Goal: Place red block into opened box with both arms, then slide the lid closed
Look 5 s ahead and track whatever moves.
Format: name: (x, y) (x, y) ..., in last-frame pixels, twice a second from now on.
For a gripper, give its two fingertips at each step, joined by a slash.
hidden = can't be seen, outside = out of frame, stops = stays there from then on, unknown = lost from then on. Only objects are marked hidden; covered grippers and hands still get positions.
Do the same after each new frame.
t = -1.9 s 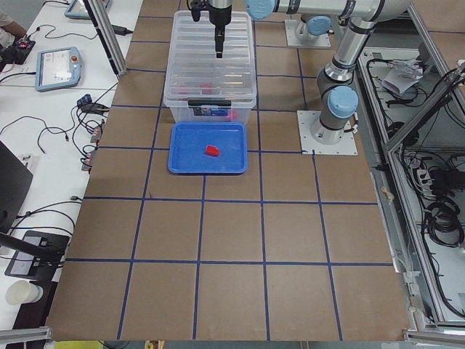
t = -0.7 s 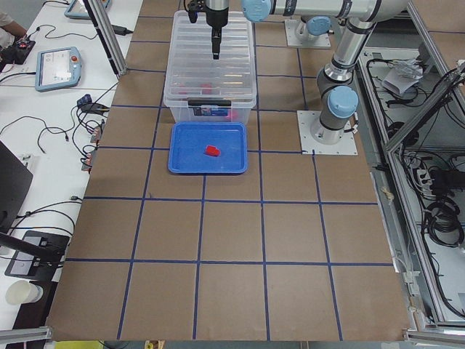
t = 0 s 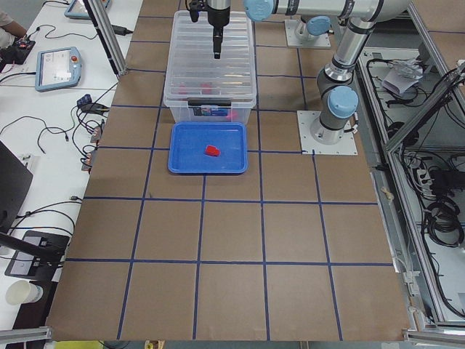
red block: (212, 151) (212, 151) (212, 151) (212, 151) (212, 151) (212, 151) (212, 151) (209, 148) (205, 139) (197, 111) (201, 102)
clear ribbed plastic lid: (211, 55) (211, 55) (211, 55) (211, 52) (211, 48) (212, 41) (212, 33) (213, 30) (213, 27) stops
robot's left gripper: (217, 59)/(218, 45) (216, 70)/(217, 55) (223, 105)/(220, 88) (213, 130)/(210, 112) (201, 146)/(203, 128) (201, 154)/(205, 137) (208, 158)/(212, 142) (209, 155)/(211, 148) (200, 146)/(202, 140) (191, 111)/(193, 105) (198, 86)/(199, 80)
robot's right gripper: (212, 0)/outside (209, 9)/outside (210, 15)/(211, 4) (210, 17)/(212, 7) (210, 14)/(211, 4) (211, 5)/outside outside outside outside outside outside

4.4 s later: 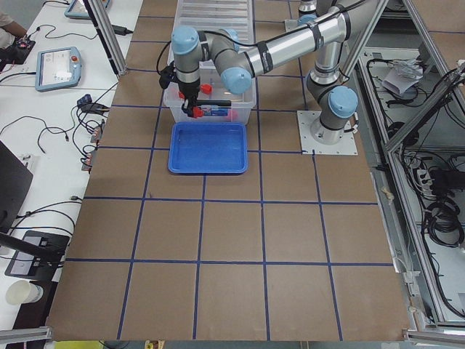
red block: (196, 112) (201, 103) (205, 93) (208, 89) (208, 91) (208, 94) (207, 98) hidden hidden hidden hidden
robot's left gripper: (191, 116)/(194, 110) (197, 87)/(198, 81) (201, 88)/(202, 83) (206, 96)/(206, 91) (207, 96)/(207, 90) (208, 99)/(208, 93) (205, 104)/(205, 99) (203, 105)/(203, 95) (203, 98)/(204, 83) (207, 75)/(207, 60) (215, 54)/(216, 40)

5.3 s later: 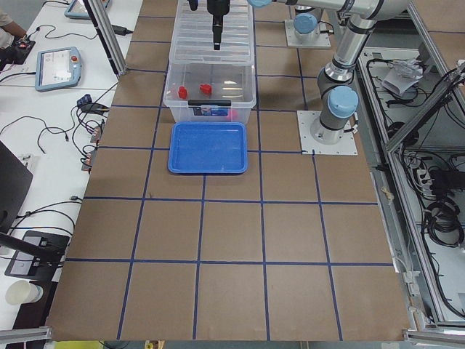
clear ribbed plastic lid: (213, 25) (213, 27) (213, 29) (213, 34) (212, 42) (212, 46) (212, 49) stops
robot's right gripper: outside outside outside outside (208, 4)/outside (208, 10)/outside (207, 12)/(211, 2) (207, 11)/(210, 1) (205, 6)/outside outside outside

